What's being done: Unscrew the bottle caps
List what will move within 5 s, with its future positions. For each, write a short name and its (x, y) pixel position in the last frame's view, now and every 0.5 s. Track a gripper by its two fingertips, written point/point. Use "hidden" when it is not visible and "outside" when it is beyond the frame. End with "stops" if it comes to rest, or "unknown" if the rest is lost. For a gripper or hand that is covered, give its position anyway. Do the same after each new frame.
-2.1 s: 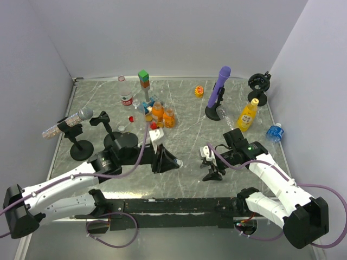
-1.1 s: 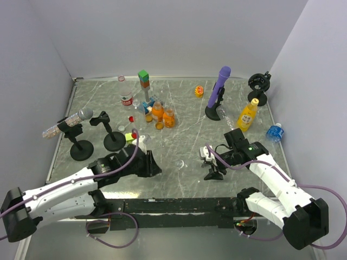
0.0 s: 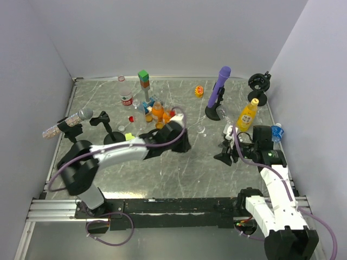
small clear bottle: (214, 140) (219, 134) (216, 137) (214, 139) (214, 139) (213, 141) (209, 146) (205, 152) (205, 151) (203, 152) (188, 159)
robot's left gripper: (186, 146)/(190, 147) (194, 141)/(198, 142) (150, 166)/(155, 166) (126, 168)/(131, 166) (122, 168)/(127, 165) (125, 165)/(142, 160) (159, 138)/(167, 146) (189, 137)/(194, 148) (190, 142)/(194, 148) (191, 144)/(194, 147) (175, 145)/(178, 149)
robot's right gripper: (214, 156)/(218, 146) (219, 150)/(224, 141) (214, 155)/(218, 145) (213, 155)/(217, 145) (213, 156)/(217, 146) (212, 156)/(216, 146) (208, 166)/(209, 155) (207, 168)/(208, 157) (207, 169)/(208, 158) (207, 169)/(208, 158) (206, 170)/(209, 152)

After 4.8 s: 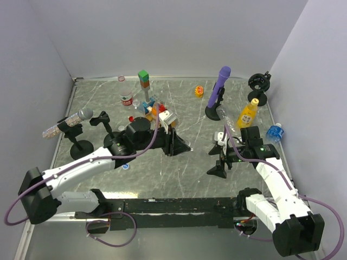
small clear bottle: (202, 152) (177, 164) hidden hidden hidden hidden hidden hidden hidden hidden (123, 142)
robot's left gripper: (187, 145)/(190, 148) (160, 149)/(165, 152) (143, 143)/(149, 145) (136, 140)/(143, 142) (136, 137)/(142, 139) (131, 139)/(137, 141) (123, 140)/(129, 141) (123, 138)/(130, 139) (116, 137)/(134, 140) (113, 131)/(134, 132) (137, 113)/(154, 119)
robot's right gripper: (207, 172)/(209, 154) (207, 169)/(210, 151) (207, 167)/(211, 149) (208, 166)/(212, 148) (208, 165)/(213, 148) (208, 165)/(213, 147) (209, 165)/(213, 147) (209, 165)/(214, 148) (209, 165)/(214, 148) (209, 165)/(214, 147) (219, 148)/(230, 133)

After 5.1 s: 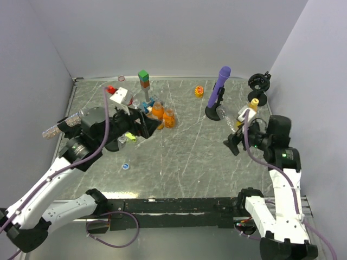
clear bottle with white cap: (228, 123) (228, 123) (228, 123) (228, 124) (228, 125) (223, 136) (217, 151) (208, 159) (197, 166) (201, 165) hidden
robot's left gripper: (145, 113)/(161, 121) (166, 117)/(177, 130) (167, 125)/(177, 138) (169, 126)/(179, 140) (171, 128)/(180, 143) (170, 127)/(180, 142) (169, 126)/(178, 142) (170, 129)/(177, 147) (180, 164)/(177, 185) (196, 152)/(190, 170) (194, 156)/(187, 173)
robot's right gripper: (223, 142)/(237, 127) (236, 126)/(252, 121) (226, 138)/(239, 129) (222, 132)/(236, 123) (223, 130)/(235, 122) (224, 140)/(231, 134) (215, 159)/(226, 149) (220, 160)/(224, 142) (212, 169)/(215, 151) (215, 156)/(223, 143) (220, 149)/(232, 140)

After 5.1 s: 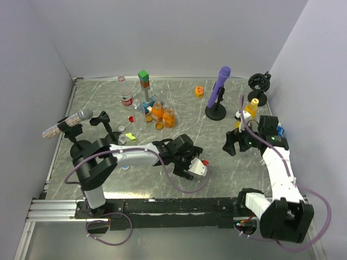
clear bottle with white cap: hidden hidden hidden (251, 144) (253, 149) (220, 159) (203, 164) (201, 165) (202, 165) (203, 163) (195, 159)
robot's left gripper: (194, 155)/(188, 172) (191, 149)/(189, 170) (182, 156)/(180, 177) (179, 157)/(177, 178) (178, 156)/(176, 177) (178, 157)/(175, 178) (173, 165)/(174, 188) (184, 163)/(183, 185) (202, 152)/(197, 170) (202, 159)/(199, 170) (190, 156)/(191, 166)
robot's right gripper: (223, 148)/(237, 140) (240, 151)/(256, 143) (251, 153)/(263, 140) (251, 150)/(259, 136) (246, 154)/(251, 144) (217, 167)/(216, 156) (202, 173)/(200, 157) (212, 151)/(218, 135) (218, 146)/(228, 134) (220, 143)/(232, 132) (221, 141)/(233, 130)

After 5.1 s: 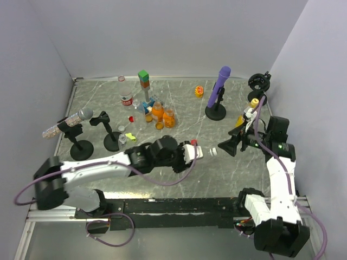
clear bottle with white cap: (192, 158) (189, 161) (185, 163) (186, 163) (187, 164) (187, 165) (186, 166) (185, 167) (185, 167) (185, 167) (183, 169)
robot's left gripper: (190, 155)/(193, 165) (181, 166)/(186, 174) (182, 163)/(187, 171) (183, 162)/(188, 171) (183, 161)/(190, 173) (186, 157)/(195, 176) (192, 162)/(196, 173) (187, 165)/(191, 176) stops
robot's right gripper: (218, 144)/(228, 133) (205, 163)/(209, 150) (202, 160)/(207, 151) (201, 157)/(204, 152) (202, 156)/(203, 153) (202, 161)/(203, 156) (202, 161)/(204, 156) (202, 164)/(204, 152) (200, 162)/(204, 153) (201, 162)/(203, 158) (203, 165)/(203, 160)

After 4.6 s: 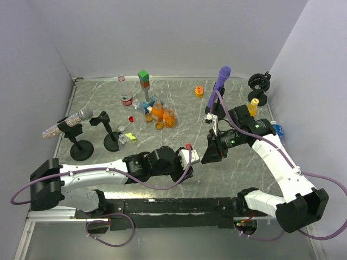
robot's left gripper: (188, 164)/(192, 175) (191, 167)/(192, 179) (190, 167)/(191, 178) (182, 160)/(186, 171) (181, 160)/(187, 171) (185, 157)/(191, 168) (186, 158)/(192, 170) (188, 169)/(189, 181) (184, 165)/(187, 176) (186, 163)/(192, 174) (188, 158)/(195, 168)
robot's right gripper: (202, 162)/(203, 158) (205, 167)/(204, 160) (205, 167)/(203, 159) (207, 169)/(208, 149) (202, 156)/(207, 148) (200, 155)/(203, 152) (201, 158)/(202, 155) (203, 171)/(201, 164) (205, 172)/(203, 151) (203, 157)/(209, 148) (202, 156)/(205, 152)

